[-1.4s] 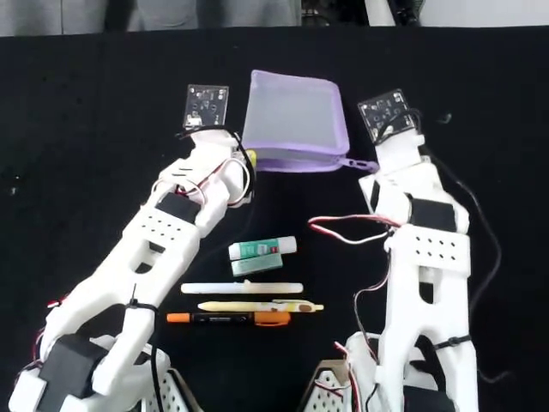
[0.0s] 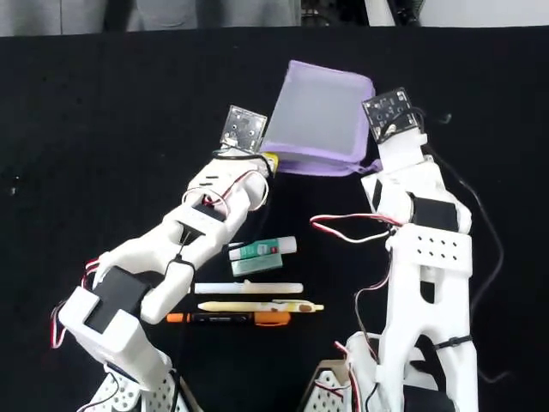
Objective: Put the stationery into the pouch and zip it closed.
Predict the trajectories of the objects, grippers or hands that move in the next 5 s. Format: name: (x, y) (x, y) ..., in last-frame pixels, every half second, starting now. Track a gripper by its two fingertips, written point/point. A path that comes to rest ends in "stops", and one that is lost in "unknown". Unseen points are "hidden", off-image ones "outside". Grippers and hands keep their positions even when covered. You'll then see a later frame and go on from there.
purple mesh zip pouch: (319, 118) (258, 130) (197, 142) (127, 157) (42, 181) (9, 191) (21, 188) (88, 175) (164, 154) (199, 156) (204, 154)
white pen: (242, 288) (242, 288) (242, 288) (242, 288) (242, 288) (242, 288) (240, 287) hidden (286, 145) (241, 112) (204, 107)
green and white glue stick: (262, 248) (262, 248) (262, 248) (262, 248) hidden (259, 238) (258, 234) hidden (257, 236) stops
left gripper: (266, 156)/(273, 160) (205, 157)/(212, 160) (145, 157)/(152, 160) (76, 165)/(83, 168) (2, 194)/(9, 197) outside outside (34, 183)/(42, 186) (109, 159)/(116, 163) (141, 157)/(148, 161) (146, 156)/(153, 160)
right gripper: (379, 167)/(389, 165) (327, 179)/(339, 174) (275, 192)/(289, 183) (230, 221)/(244, 206) (217, 290)/(225, 264) (218, 295)/(224, 273) (214, 274)/(219, 264) (212, 203)/(223, 193) (264, 133)/(283, 124) (223, 102)/(244, 91) (186, 99)/(207, 86)

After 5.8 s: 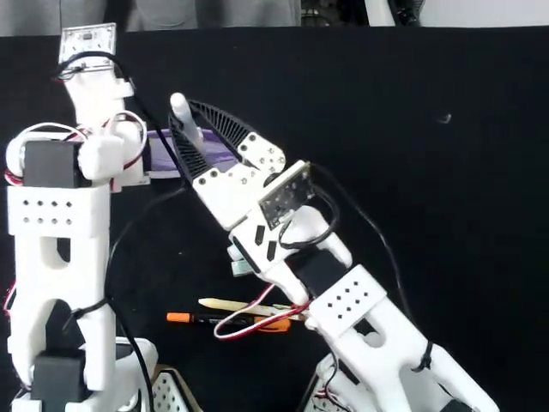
purple mesh zip pouch: (196, 154) (156, 152) (86, 154) (30, 153) (15, 150) (15, 150) (15, 150) (15, 150) (16, 150) (53, 144) (139, 131)
white pen: (190, 127) (152, 151) (84, 171) (26, 172) (15, 170) (15, 170) (15, 170) (15, 170) (16, 170) (51, 163) (134, 149)
pale yellow pen: (261, 310) (261, 310) (261, 310) (261, 310) (261, 310) (261, 310) (261, 310) (261, 309) (263, 310) (267, 276) (273, 184)
left gripper: (141, 156)/(148, 160) (99, 152)/(106, 155) (26, 156)/(33, 160) outside outside outside outside outside outside outside (106, 130)/(114, 131)
right gripper: (169, 113)/(187, 100) (176, 127)/(219, 90) (201, 171)/(255, 124) (204, 273)/(233, 233) (214, 306)/(232, 271) (220, 314)/(232, 285) (218, 313)/(229, 288) (222, 311)/(229, 294) (225, 309)/(230, 298) (233, 267)/(240, 257) (248, 168)/(265, 157)

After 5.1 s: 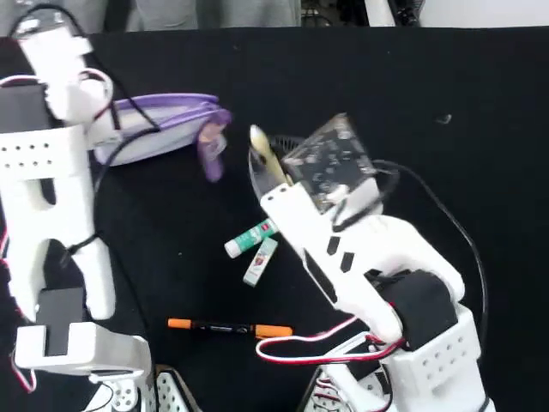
purple mesh zip pouch: (156, 129) (205, 134) (213, 136) (211, 137) (194, 135) (155, 131) (96, 129) (67, 125) (58, 120) stops
white pen: (150, 146) (198, 152) (206, 153) (205, 154) (189, 152) (152, 146) (106, 147) (84, 146) (75, 143) stops
pale yellow pen: (274, 166) (232, 110) (223, 97) (222, 96) (204, 105) (157, 131) (106, 147) (83, 147) (75, 144) stops
left gripper: (106, 130)/(114, 131) (156, 137)/(164, 138) (165, 138)/(172, 140) (163, 139)/(170, 141) (144, 137)/(152, 138) (101, 130)/(109, 131) (41, 130)/(48, 128) outside outside outside outside
right gripper: (251, 148)/(269, 137) (216, 98)/(236, 89) (210, 85)/(230, 77) (212, 81)/(231, 74) (216, 81)/(242, 68) (224, 86)/(267, 59) (229, 172)/(272, 138) (218, 264)/(246, 232) (206, 319)/(220, 286) (203, 335)/(212, 307) (201, 333)/(206, 319)

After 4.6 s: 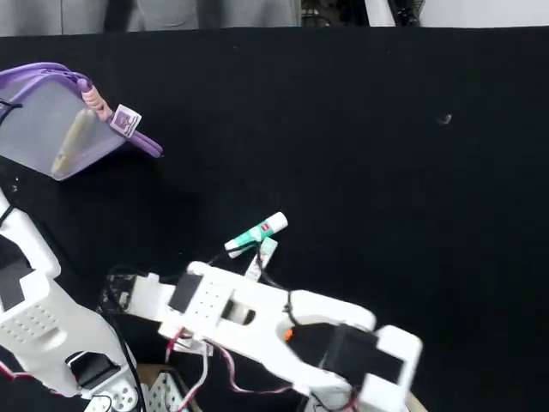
purple mesh zip pouch: (56, 118) (56, 118) (79, 116) (130, 111) (174, 104) (202, 107) (202, 105) (205, 105) (199, 107) (180, 105) (159, 103)
white pen: (74, 142) (74, 142) (88, 140) (119, 133) (168, 126) (194, 127) (194, 127) (195, 129) (191, 129) (177, 127) (161, 124)
pale yellow pen: (73, 143) (73, 143) (88, 140) (119, 134) (168, 127) (194, 127) (194, 127) (195, 129) (191, 129) (177, 128) (161, 125)
orange and black marker: (230, 328) (230, 332) (248, 267) (274, 155) (245, 78) (230, 70) (223, 52) (232, 53) (223, 67) (199, 83) (172, 99)
left gripper: outside outside outside (102, 92)/(110, 92) (135, 98)/(143, 98) (166, 110)/(174, 110) (166, 110)/(174, 110) (165, 109)/(173, 109) (156, 109)/(164, 109) (136, 104)/(143, 104) (112, 98)/(119, 97)
right gripper: (202, 336)/(211, 310) (201, 332)/(204, 321) (215, 260)/(223, 249) (252, 144)/(270, 134) (240, 71)/(265, 63) (223, 66)/(251, 61) (217, 47)/(239, 43) (229, 44)/(247, 41) (221, 55)/(238, 51) (224, 109)/(243, 98) (232, 173)/(251, 153)

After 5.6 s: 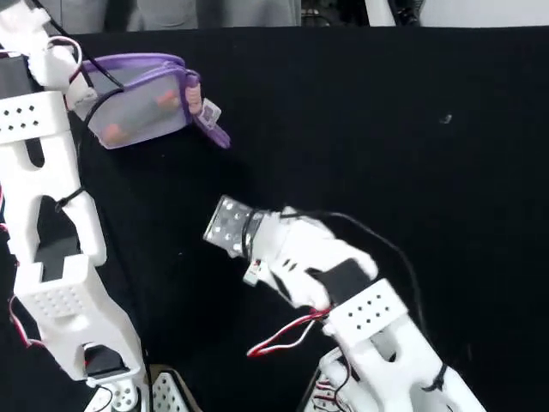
purple mesh zip pouch: (133, 100) (127, 98) (124, 97) (124, 97) (124, 97) (124, 97) (154, 98) (192, 100) (213, 102) (230, 104) (247, 106)
white pen: (142, 120) (138, 120) (137, 119) (137, 119) (137, 119) (137, 119) (161, 120) (191, 122) (210, 124) (225, 126) (240, 128)
pale yellow pen: (142, 122) (138, 121) (137, 121) (137, 121) (137, 121) (137, 121) (161, 122) (191, 123) (210, 124) (225, 127) (240, 129)
orange and black marker: (140, 118) (136, 116) (135, 116) (135, 116) (135, 116) (135, 116) (160, 116) (191, 117) (210, 118) (225, 121) (241, 123)
left gripper: (84, 91)/(91, 88) (77, 89)/(84, 86) (75, 88)/(81, 85) (75, 88)/(81, 85) (75, 88)/(81, 85) (75, 88)/(81, 85) (107, 90)/(114, 88) (146, 92)/(154, 92) (168, 96)/(176, 96) (185, 100)/(192, 101) (202, 105)/(209, 106)
right gripper: (240, 249)/(262, 219) (240, 251)/(254, 219) (242, 253)/(250, 220) (244, 256)/(247, 223) (244, 253)/(243, 223) (251, 247)/(245, 229) (254, 208)/(257, 194) (255, 161)/(272, 149) (254, 136)/(275, 126) (251, 117)/(276, 108) (249, 97)/(276, 90)

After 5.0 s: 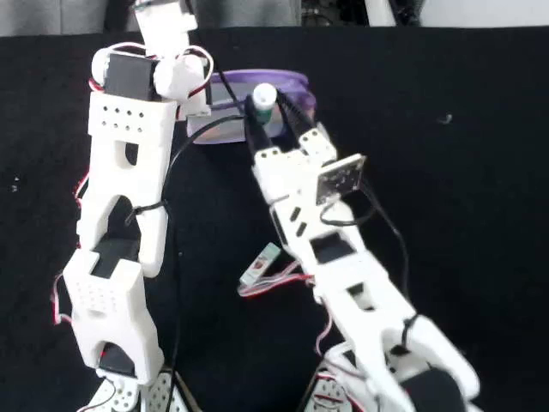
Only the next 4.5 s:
purple mesh zip pouch: (247, 106) (247, 104) (247, 106) (240, 103) (210, 101) (180, 98) (154, 95) (133, 87) (127, 85) (124, 85)
white pen: (240, 128) (240, 128) (240, 128) (236, 128) (208, 125) (179, 122) (154, 119) (135, 110) (129, 106) (127, 106)
pale yellow pen: (240, 129) (240, 129) (240, 129) (236, 129) (208, 126) (179, 123) (154, 120) (135, 111) (129, 107) (127, 106)
orange and black marker: (241, 123) (241, 123) (241, 123) (237, 123) (209, 121) (180, 119) (155, 115) (135, 104) (130, 101) (128, 100)
green and white glue stick: (263, 103) (286, 82) (274, 58) (259, 70) (215, 90) (171, 110) (146, 110) (124, 101) (118, 98) (116, 98)
left gripper: (202, 105)/(209, 106) (202, 105)/(209, 106) (202, 105)/(209, 106) (193, 101)/(201, 102) (164, 95)/(172, 95) (135, 89)/(143, 88) (108, 86)/(116, 84) (87, 81)/(94, 79) (81, 79)/(88, 77) (80, 79)/(87, 76)
right gripper: (249, 97)/(276, 90) (270, 73)/(300, 68) (257, 49)/(287, 46) (244, 62)/(272, 58) (275, 71)/(318, 61) (307, 79)/(364, 63) (268, 245)/(300, 215) (256, 280)/(265, 246) (255, 282)/(255, 251) (256, 282)/(250, 252)

